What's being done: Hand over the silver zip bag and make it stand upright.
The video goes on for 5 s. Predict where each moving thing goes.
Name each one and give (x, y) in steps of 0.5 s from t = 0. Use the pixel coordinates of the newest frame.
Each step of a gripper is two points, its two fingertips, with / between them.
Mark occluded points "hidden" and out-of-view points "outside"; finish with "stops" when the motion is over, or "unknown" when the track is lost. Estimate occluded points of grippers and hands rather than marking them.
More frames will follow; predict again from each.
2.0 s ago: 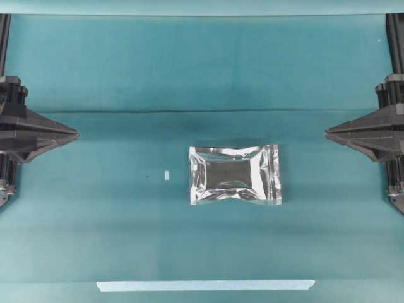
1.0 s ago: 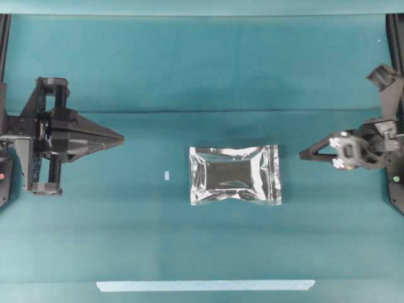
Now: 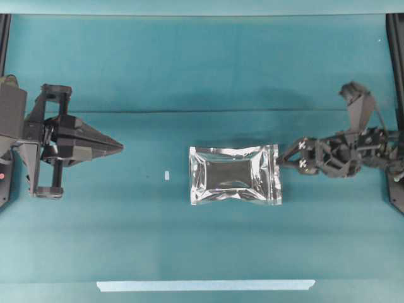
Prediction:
silver zip bag: (235, 175) (235, 175) (235, 175) (235, 174) (236, 169) (237, 164) (231, 165) (219, 170) (218, 164) (211, 160) (211, 162)
robot's left gripper: (125, 147)/(125, 147) (125, 146)/(125, 146) (126, 145)/(126, 145) (126, 145)/(126, 145) (126, 145)/(126, 145) (125, 144)/(125, 144) (126, 136)/(126, 136) (127, 126)/(127, 134) (129, 115)/(130, 157) (132, 123)/(134, 163) (133, 124)/(135, 164)
robot's right gripper: (275, 160)/(298, 164) (255, 168)/(277, 172) (254, 168)/(276, 173) (265, 174)/(267, 174) (255, 169)/(257, 169) (262, 154)/(264, 153) (250, 159)/(251, 156) (227, 162)/(227, 159) (225, 151)/(225, 148) (217, 148)/(216, 145) (216, 149)/(216, 146)

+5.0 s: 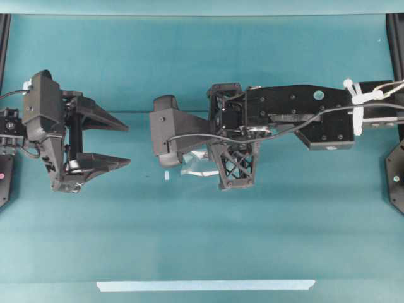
robot's left gripper: (133, 124)/(135, 164) (136, 125)/(138, 164) (152, 134)/(154, 172) (182, 150)/(184, 187) (191, 142)/(196, 177) (203, 144)/(208, 179) (215, 144)/(221, 178) (215, 156)/(217, 167) stops
robot's right gripper: (216, 149)/(215, 145) (216, 149)/(215, 146) (214, 151)/(214, 147) (214, 154)/(214, 151) (214, 154)/(214, 151) (214, 155)/(214, 151) (214, 155)/(214, 152) (214, 154)/(214, 151) (215, 155)/(214, 152) (216, 163)/(215, 159) (217, 186)/(212, 142)

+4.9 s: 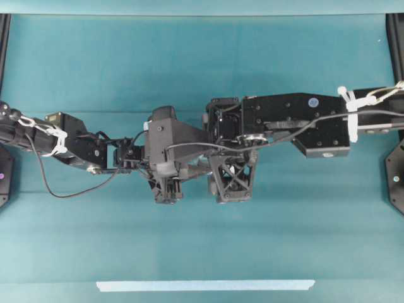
robot's left gripper: (214, 158)/(215, 169) (212, 158)/(214, 169) (211, 159)/(212, 170) (211, 163)/(212, 174) (210, 165)/(210, 176) stops
robot's right gripper: (217, 185)/(212, 141) (216, 180)/(214, 135) (237, 167)/(241, 120) (255, 166)/(262, 121) (280, 166)/(285, 121) stops

